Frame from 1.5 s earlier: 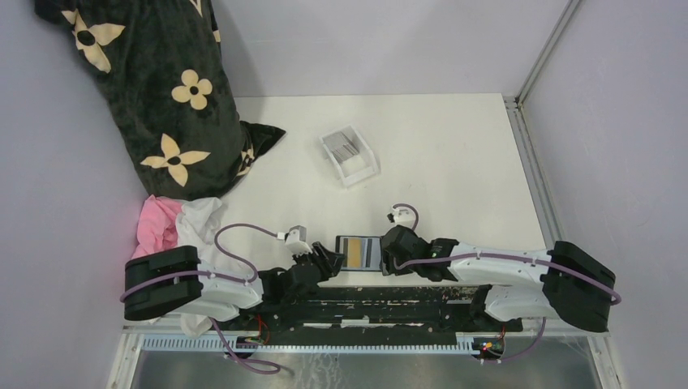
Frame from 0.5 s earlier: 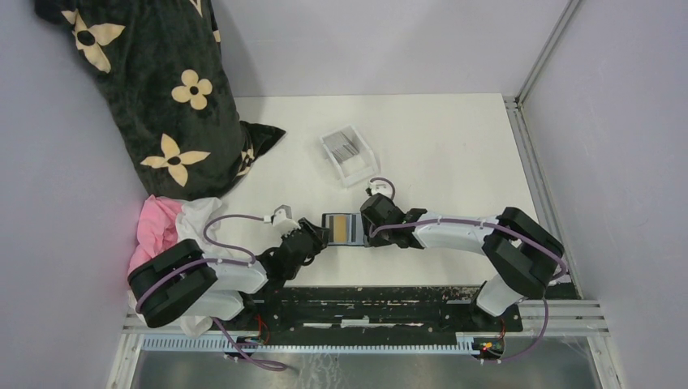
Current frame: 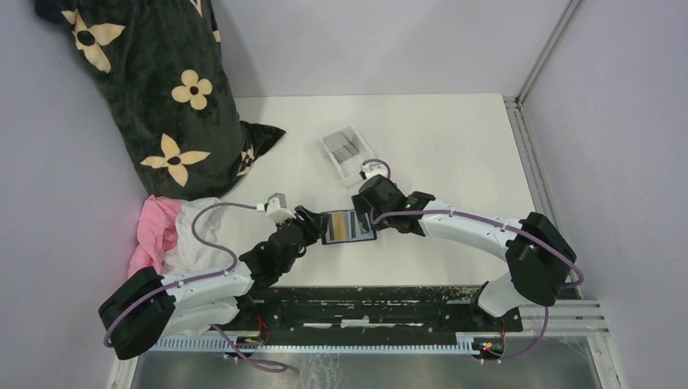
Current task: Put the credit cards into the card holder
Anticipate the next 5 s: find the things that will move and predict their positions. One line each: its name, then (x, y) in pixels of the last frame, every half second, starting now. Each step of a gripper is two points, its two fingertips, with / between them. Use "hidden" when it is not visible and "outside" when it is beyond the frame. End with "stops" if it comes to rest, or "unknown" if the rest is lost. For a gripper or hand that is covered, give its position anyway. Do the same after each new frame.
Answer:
black credit card: (346, 144) (346, 144) (346, 144) (346, 144) (347, 143) (347, 142) (345, 141) (347, 138) (357, 138) (366, 145) (368, 192)
robot's left gripper: (316, 220)/(327, 215) (314, 198)/(329, 191) (319, 185)/(333, 177) (321, 179)/(334, 172) (323, 176)/(335, 169) (326, 171)/(338, 164) (326, 172)/(338, 165) (325, 172)/(337, 165) (322, 162)/(333, 155) (322, 161)/(334, 156) (348, 186)/(355, 188)
robot's right gripper: (363, 222)/(386, 214) (349, 161)/(373, 152) (340, 142)/(359, 135) (338, 136)/(354, 132) (339, 138)/(347, 137) (339, 138)/(343, 137) (339, 135)/(340, 135) (346, 131)/(346, 131) (357, 125)/(357, 125) (369, 135)/(369, 135) (375, 187)/(375, 187)

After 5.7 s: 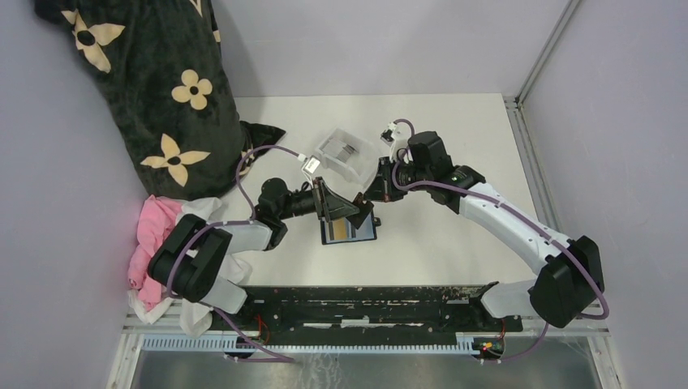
black credit card: (360, 211) (360, 212) (357, 210) (357, 207) (359, 204) (358, 202) (367, 209) (372, 215) stops
robot's left gripper: (356, 207)/(359, 210) (360, 212)/(360, 212) (352, 210)/(352, 210) (356, 206)/(356, 206) (359, 203)/(359, 203) (355, 200)/(356, 199) (340, 215)/(342, 211) (331, 220)/(334, 217) (325, 219)/(328, 217) (317, 228)/(321, 226) (316, 230)/(320, 228)
robot's right gripper: (364, 196)/(364, 196) (365, 196)/(368, 196) (376, 194)/(386, 192) (368, 201)/(377, 200) (363, 201)/(368, 201) (360, 196)/(360, 196) (371, 204)/(371, 204) (376, 211)/(376, 211) stops

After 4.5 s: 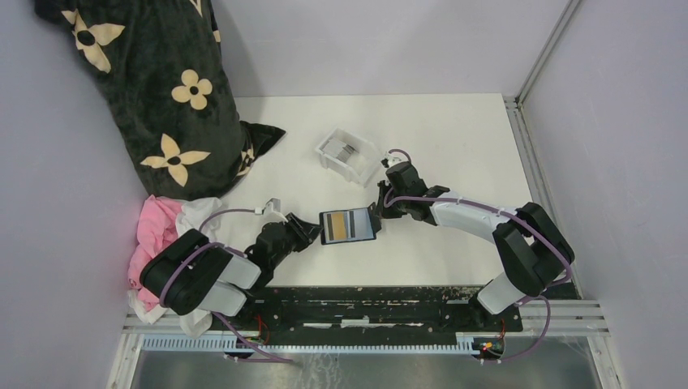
black credit card: (374, 217) (374, 216) (374, 214) (373, 215) (371, 215) (368, 214) (365, 212) (359, 210) (349, 213) stops
robot's right gripper: (376, 212)/(376, 212) (376, 211)/(376, 211) (377, 208)/(377, 208) (375, 211)/(375, 211) (372, 210)/(372, 210) (370, 212)/(370, 212) (367, 207)/(367, 207) (362, 204)/(362, 204) (353, 209)/(353, 209) (345, 212)/(345, 212) (355, 207)/(355, 207)

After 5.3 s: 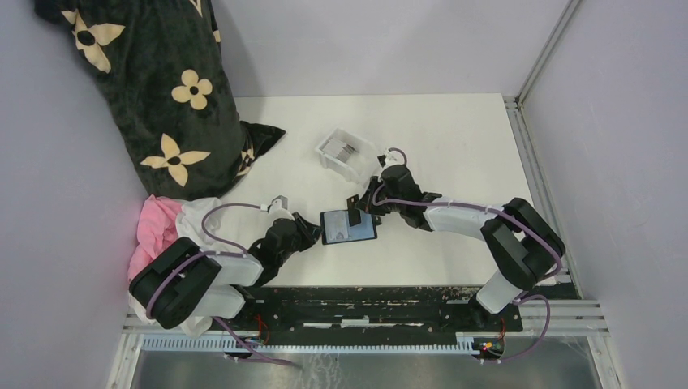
black credit card: (354, 211) (353, 214) (353, 215) (353, 215) (353, 216) (353, 219) (352, 221) stops
robot's right gripper: (357, 205)/(357, 205) (356, 208)/(356, 208) (357, 209)/(357, 209) (357, 209)/(357, 209) (357, 211)/(357, 211) (357, 214)/(357, 214) (356, 217)/(356, 217) (355, 218)/(355, 218) (353, 221)/(354, 222) (348, 220)/(357, 221) (349, 220)/(362, 221)

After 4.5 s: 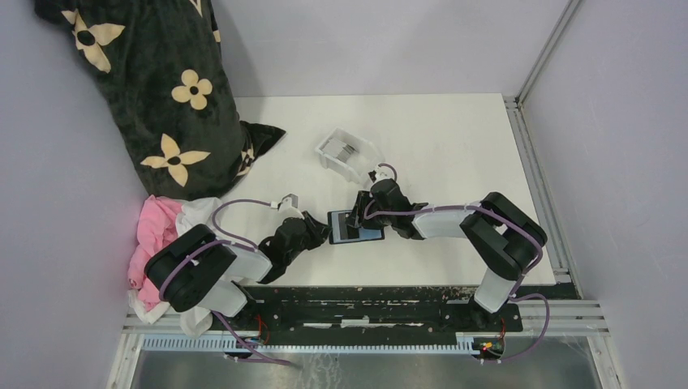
robot's right gripper: (348, 220)/(357, 221) (349, 220)/(362, 221) (349, 222)/(360, 221) (350, 222)/(358, 221) (347, 223)/(358, 221) (345, 223)/(357, 222) (348, 228)/(361, 225) (356, 224)/(370, 221) (378, 231)/(400, 228) (385, 242)/(406, 241) (374, 232)/(393, 234)

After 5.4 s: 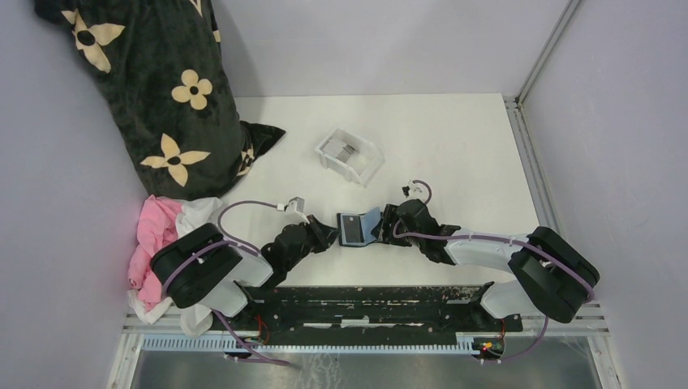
robot's left gripper: (339, 231)/(340, 230) (345, 225)/(346, 225) (363, 223)/(364, 223) (376, 229)/(377, 229) (384, 228)/(389, 228) (372, 218)/(376, 217) (362, 227)/(366, 227) (363, 234)/(365, 234) (365, 236)/(367, 236) stops
robot's right gripper: (373, 232)/(388, 234) (372, 233)/(386, 235) (376, 234)/(391, 236) (394, 239)/(410, 241) (398, 239)/(415, 241) (396, 237)/(413, 237) (384, 232)/(402, 230) (383, 225)/(400, 223) (391, 223)/(398, 222) stops

